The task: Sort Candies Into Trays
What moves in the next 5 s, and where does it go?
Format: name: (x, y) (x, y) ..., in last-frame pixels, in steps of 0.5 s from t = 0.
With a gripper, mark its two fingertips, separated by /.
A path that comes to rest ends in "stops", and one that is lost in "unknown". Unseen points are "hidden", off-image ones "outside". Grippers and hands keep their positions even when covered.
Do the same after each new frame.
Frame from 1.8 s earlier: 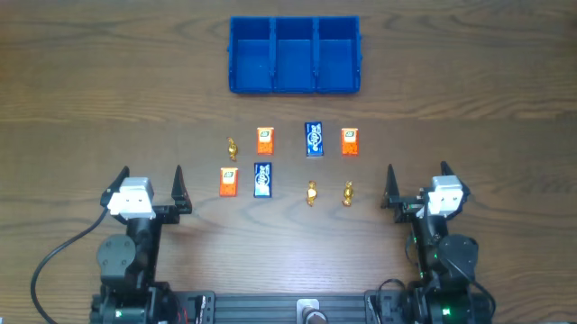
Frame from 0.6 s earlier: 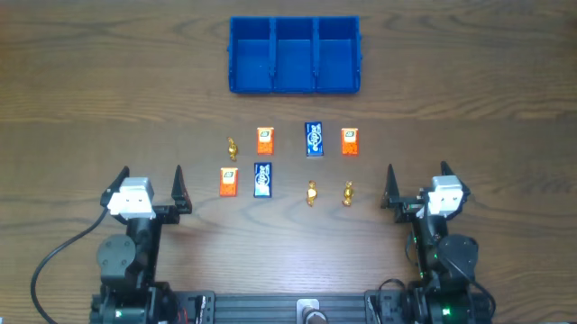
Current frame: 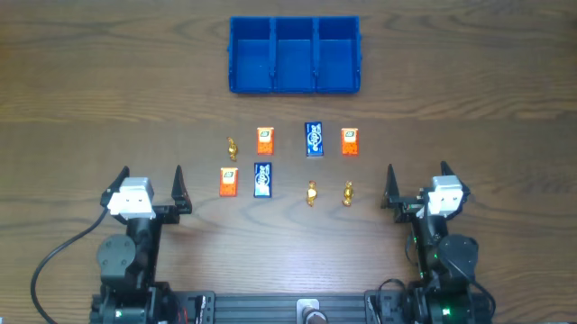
robot's left gripper: (134, 161)/(183, 164) (134, 161)/(183, 164) (151, 166)/(197, 172) (207, 158)/(249, 161) (217, 173)/(254, 173) (227, 176)/(242, 176) (235, 92)/(250, 91) (246, 43)/(260, 42) (249, 39)/(263, 40) (252, 51)/(293, 54) (259, 140)/(294, 141)

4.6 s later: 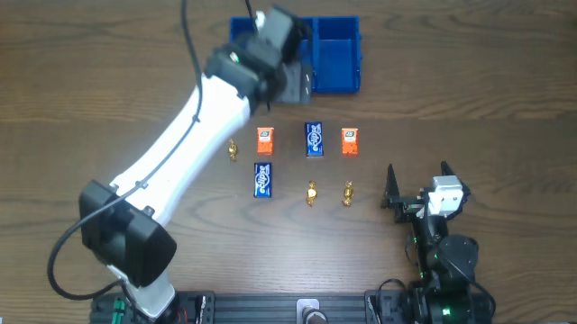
orange Tic Tac box: (265, 140) hidden hidden hidden hidden (252, 59) (252, 66) stops
orange Tic Tac box: (350, 141) (350, 141) (350, 141) (350, 141) (350, 141) (350, 141) (350, 141) (350, 141) (350, 141) (351, 139) (301, 92)
robot's left gripper: (267, 72)/(309, 76) (260, 138)/(294, 138) (259, 140)/(288, 140) (267, 139)/(280, 139) (257, 31)/(273, 31) (251, 51)/(265, 51) (259, 26)/(304, 28) (343, 123)/(384, 130) (342, 140)/(376, 145) (354, 141)/(367, 142) (311, 40)/(327, 40)

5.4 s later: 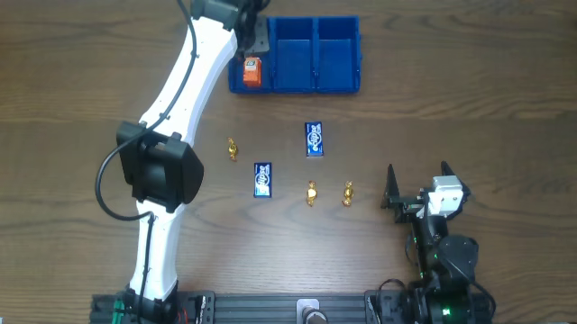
orange Tic Tac box: (252, 45) (253, 58) (254, 70) stops
robot's left gripper: (246, 38)/(260, 37) (249, 44)/(264, 45) (217, 35)/(257, 33) (127, 121)/(179, 120) (141, 162)/(187, 163) stops
robot's right gripper: (393, 163)/(442, 161) (393, 163)/(442, 161) (393, 163)/(442, 161) (393, 163)/(442, 161) (393, 163)/(442, 161) (393, 163)/(442, 161) (396, 158)/(446, 157) (333, 121)/(375, 114) (236, 162)/(278, 155) (242, 174)/(282, 174) (251, 173)/(278, 173)

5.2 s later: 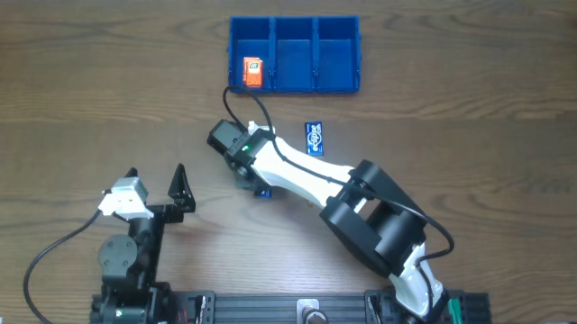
blue Eclipse gum pack: (262, 180) (269, 113) (293, 55) (293, 56) (298, 69) stops
blue Eclipse gum pack: (314, 139) (314, 139) (314, 139) (314, 139) (314, 139) (314, 139) (314, 139) (312, 127) (301, 70) (296, 49) (292, 54)
robot's right gripper: (256, 173)/(269, 173) (258, 107)/(272, 107) (287, 40)/(301, 40) (283, 37)/(301, 37) (293, 56)/(328, 55) (293, 134)/(326, 133) (304, 138)/(325, 138) (307, 138)/(318, 138) (286, 20)/(299, 22) (289, 42)/(301, 43) (279, 47)/(312, 48)

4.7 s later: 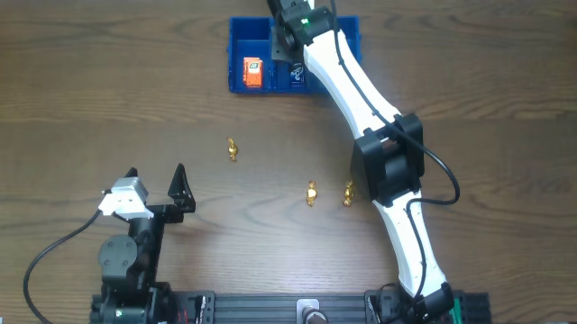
blue Eclipse gum pack: (295, 50) (291, 56) (287, 62) (283, 68) stops
gold-wrapped candy: (233, 149) hidden hidden hidden hidden hidden hidden hidden hidden hidden (343, 58)
robot's right gripper: (286, 42)/(303, 44) (266, 62)/(301, 61) (211, 141)/(244, 135) (214, 144)/(244, 141) (229, 144)/(242, 144) (240, 144)/(246, 144) (338, 12)/(346, 14) (333, 38)/(340, 39) (323, 42)/(350, 45) (282, 131)/(318, 130) (295, 188)/(326, 189)

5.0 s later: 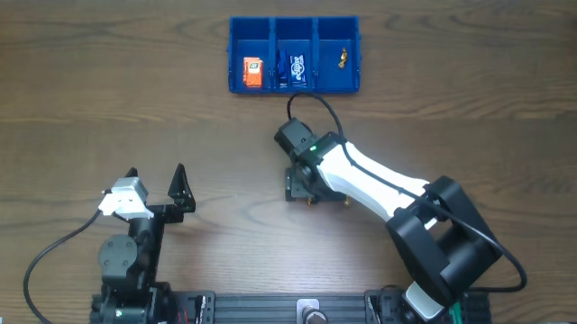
gold-wrapped candy: (311, 193) (311, 193) (311, 193) hidden hidden hidden (325, 58) stops
robot's right gripper: (295, 188)/(326, 189) (297, 187)/(321, 189) (306, 188)/(315, 189) (308, 160)/(315, 161) (339, 23)/(346, 24) (337, 39)/(346, 40) (337, 43)/(362, 45) (332, 173)/(359, 174) (333, 185)/(359, 188) (342, 187)/(352, 189) (336, 146)/(343, 146)

